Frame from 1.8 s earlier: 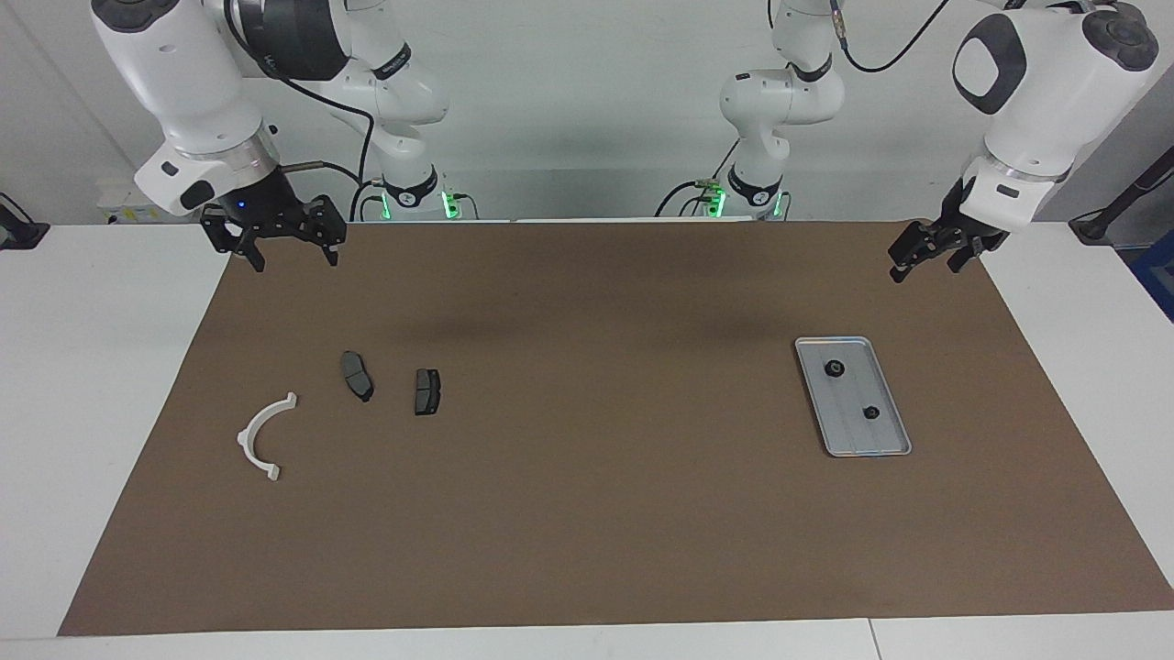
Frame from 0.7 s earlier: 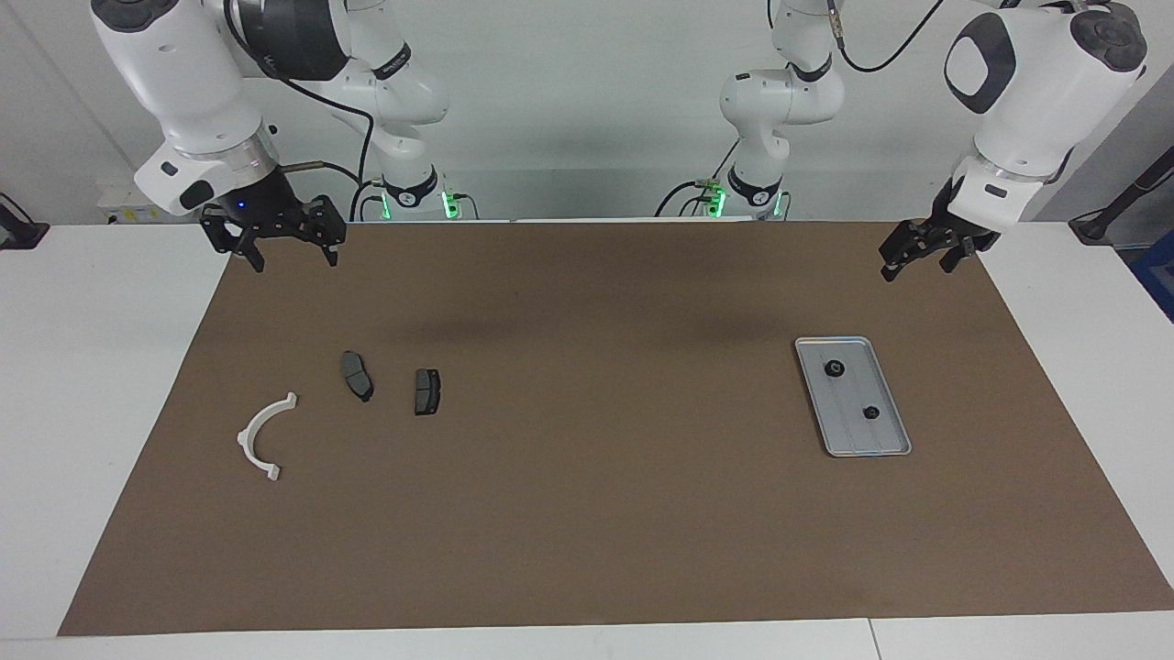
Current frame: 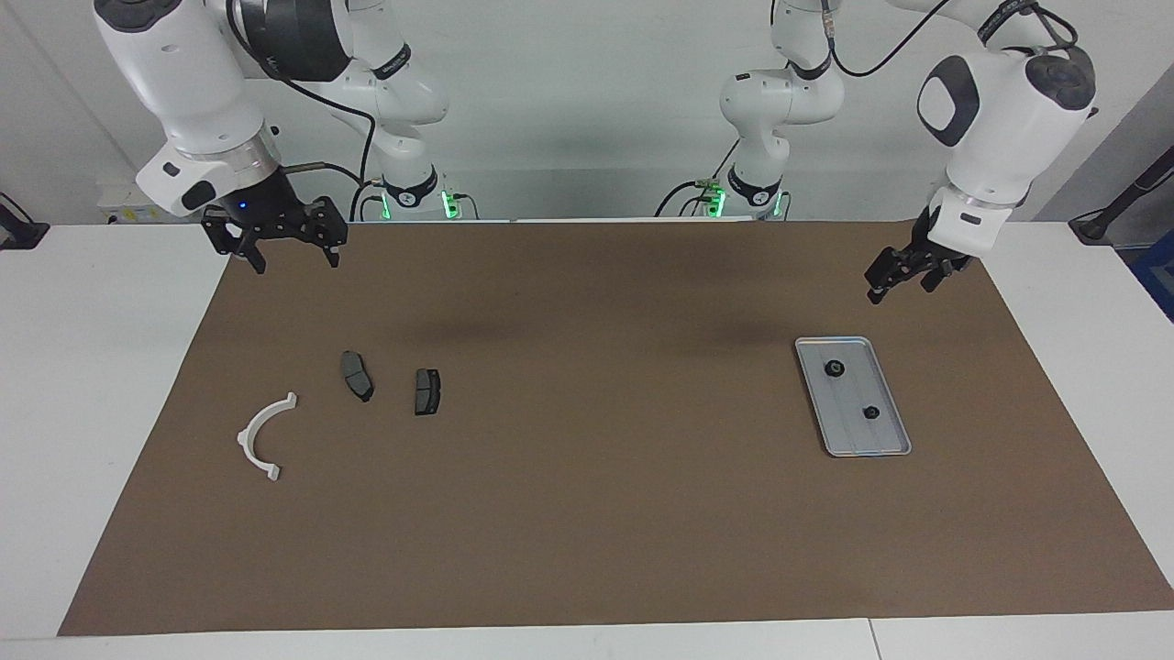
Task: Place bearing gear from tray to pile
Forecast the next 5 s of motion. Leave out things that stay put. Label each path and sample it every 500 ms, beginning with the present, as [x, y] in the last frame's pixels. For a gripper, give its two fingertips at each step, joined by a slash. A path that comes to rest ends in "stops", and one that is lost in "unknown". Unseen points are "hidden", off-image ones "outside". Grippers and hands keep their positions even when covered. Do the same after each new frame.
larger black bearing gear: [833, 368] [833, 368] [833, 368] [833, 368] [826, 369] [793, 373] [705, 381] [616, 389] [623, 390] stops
robot's left gripper: [875, 302]/[924, 290] [844, 358]/[883, 346] [828, 376]/[862, 364] [827, 377]/[853, 368] [833, 377]/[848, 371] [777, 386]/[791, 377] [651, 402]/[664, 391] [622, 399]/[635, 389] [623, 400]/[638, 389] [644, 402]/[679, 372] [801, 390]/[841, 367]
robot's right gripper: [264, 268]/[332, 263] [262, 268]/[330, 263] [259, 270]/[327, 265] [257, 270]/[324, 266] [248, 270]/[315, 266] [248, 271]/[315, 266] [246, 272]/[313, 267] [242, 281]/[309, 277] [229, 305]/[295, 299] [243, 385]/[310, 375] [363, 419]/[428, 410]

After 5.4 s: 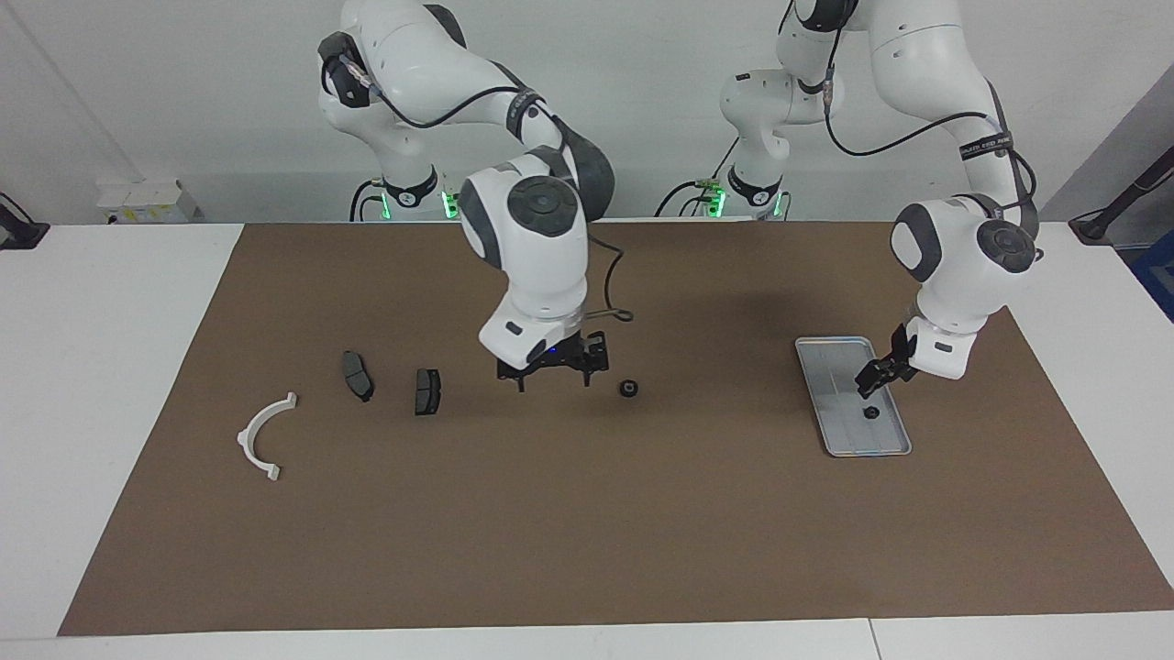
larger black bearing gear: [627, 389] [627, 389] [627, 389] [627, 389] [627, 389] [627, 389] [628, 388] [627, 388] [579, 401] [432, 422] [311, 439]
smaller black bearing gear: [869, 411] [869, 411] [869, 411] [869, 411] [870, 409] [881, 378] [892, 316] [901, 238] [900, 230] [794, 273] [669, 335]
robot's left gripper: [867, 395]/[904, 378] [867, 407]/[889, 399] [864, 416]/[886, 408] [864, 420]/[885, 411] [868, 417]/[878, 413] [885, 377]/[896, 372] [889, 311]/[901, 308] [900, 236]/[913, 232] [898, 233]/[911, 230] [792, 272]/[804, 267] [652, 353]/[663, 347]
robot's right gripper: [509, 391]/[569, 386] [587, 394]/[640, 390] [607, 397]/[659, 392] [608, 399]/[657, 394] [607, 397]/[656, 393] [608, 396]/[656, 392] [610, 397]/[654, 393] [621, 396]/[639, 395] [562, 411]/[582, 409] [369, 436]/[392, 430] [309, 451]/[331, 443]

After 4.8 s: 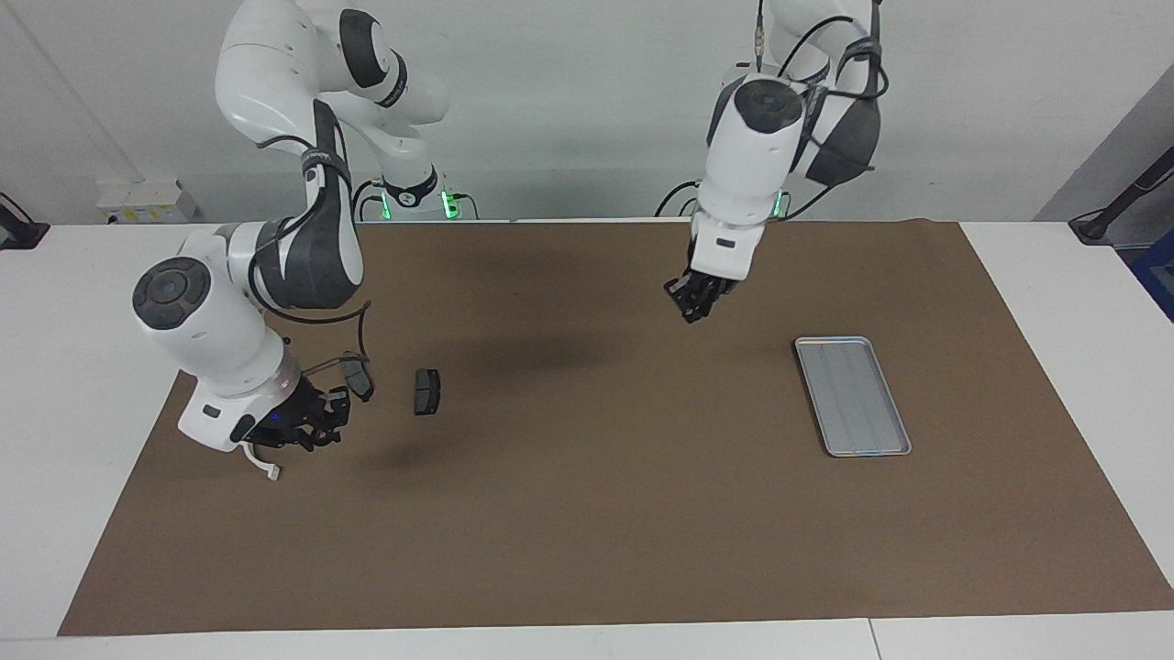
larger black bearing gear: [308, 436] [316, 445] [324, 448] stops
smaller black bearing gear: [690, 315] [628, 373] [602, 399] [604, 398] [608, 396] stops
robot's left gripper: [691, 319]/[702, 314] [605, 399]/[615, 392] [603, 404]/[612, 397] [606, 404]/[615, 397] [608, 403]/[617, 396] [613, 410]/[635, 392] [718, 375]/[753, 343] [866, 298]/[905, 273] [906, 252]/[951, 230] [904, 255]/[955, 239] [895, 253]/[946, 238]
robot's right gripper: [313, 445]/[336, 437] [307, 459]/[328, 451] [322, 458]/[341, 451] [316, 459]/[352, 445] [297, 455]/[355, 435] [297, 461]/[358, 439] [344, 456]/[404, 436] [486, 411]/[544, 399] [580, 391]/[633, 380] [597, 398]/[649, 388] [592, 403]/[641, 394]

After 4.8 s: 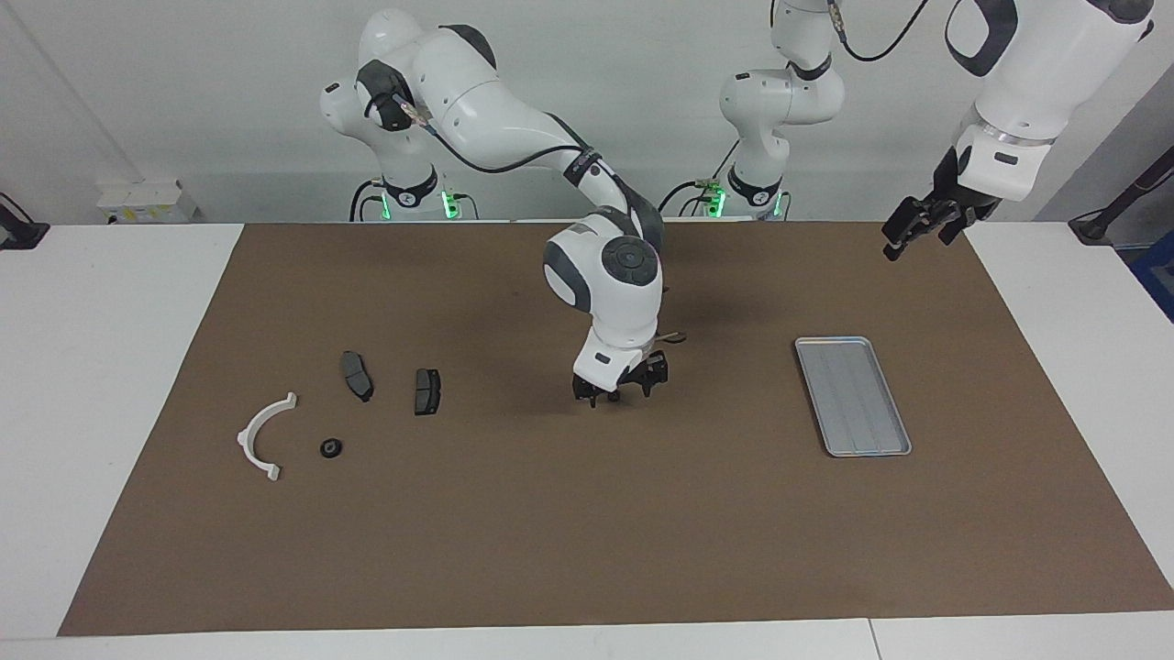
smaller black bearing gear: [613, 394] [613, 394] [613, 394] [613, 394] [613, 394] [558, 402] [445, 418] [377, 431] [371, 434] [379, 433] [383, 435]
robot's right gripper: [595, 404]/[644, 395] [592, 397]/[640, 388] [589, 396]/[634, 388] [601, 395]/[622, 391] [606, 397]/[619, 395] [583, 398]/[595, 396] [415, 421]/[430, 417] [347, 441]/[362, 437] [367, 433]/[381, 429] [374, 434]/[387, 430] [378, 437]/[391, 433]

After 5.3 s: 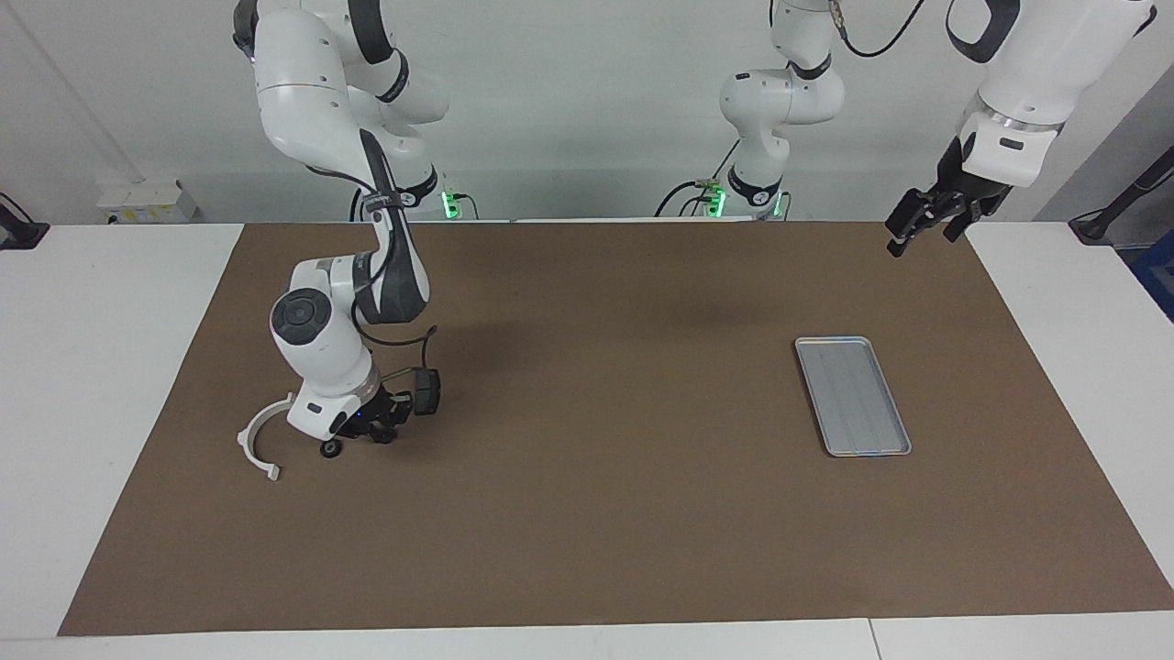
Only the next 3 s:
robot's right gripper: [378, 438]/[392, 434] [346, 427]/[400, 412] [279, 368]/[348, 356] [213, 295]/[287, 289] [220, 277]/[290, 274] [245, 282]/[311, 281] [255, 279]/[319, 279]

